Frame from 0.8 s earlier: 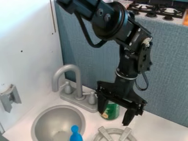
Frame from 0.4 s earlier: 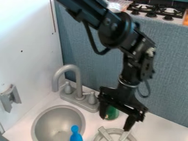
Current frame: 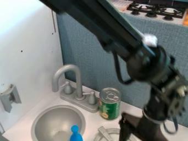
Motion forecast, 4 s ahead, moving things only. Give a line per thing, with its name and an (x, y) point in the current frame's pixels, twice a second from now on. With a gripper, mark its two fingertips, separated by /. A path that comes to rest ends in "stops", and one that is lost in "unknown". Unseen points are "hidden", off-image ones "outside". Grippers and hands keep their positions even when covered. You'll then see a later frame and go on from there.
black robot gripper: (121, 140)/(148, 140) outside outside outside outside outside (102, 140)/(117, 140) (103, 140)/(119, 140) (104, 140)/(121, 140)

